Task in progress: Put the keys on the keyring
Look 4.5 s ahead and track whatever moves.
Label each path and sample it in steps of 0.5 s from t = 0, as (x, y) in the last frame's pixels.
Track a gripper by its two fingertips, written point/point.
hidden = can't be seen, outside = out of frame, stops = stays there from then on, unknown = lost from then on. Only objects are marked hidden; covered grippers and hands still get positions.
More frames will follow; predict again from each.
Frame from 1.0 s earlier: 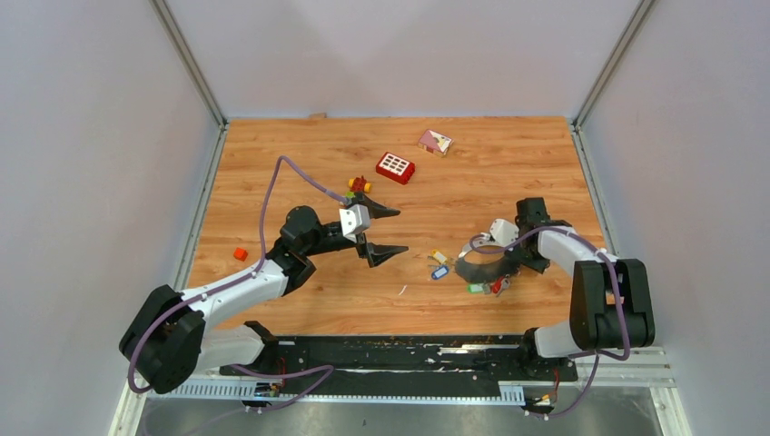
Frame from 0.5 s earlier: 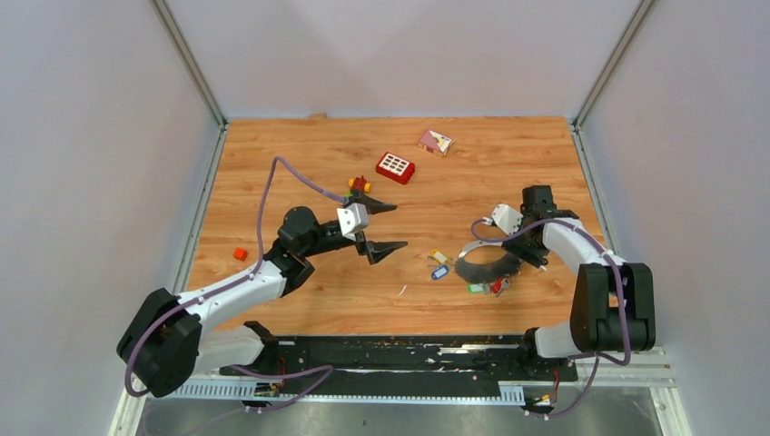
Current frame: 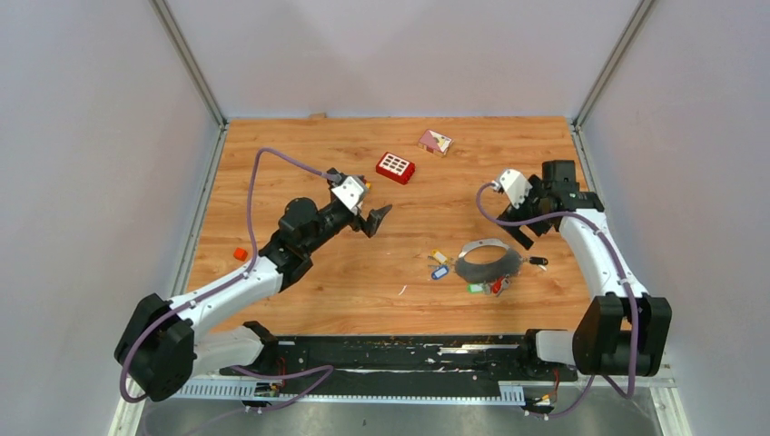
robot's left gripper: (364, 178)/(390, 203) (319, 160)/(353, 176) (306, 168)/(340, 187) (302, 179)/(336, 197) stops
robot's right gripper: (518, 238)/(540, 211) (497, 193)/(530, 174) (500, 191)/(537, 173) (502, 195)/(540, 177) stops

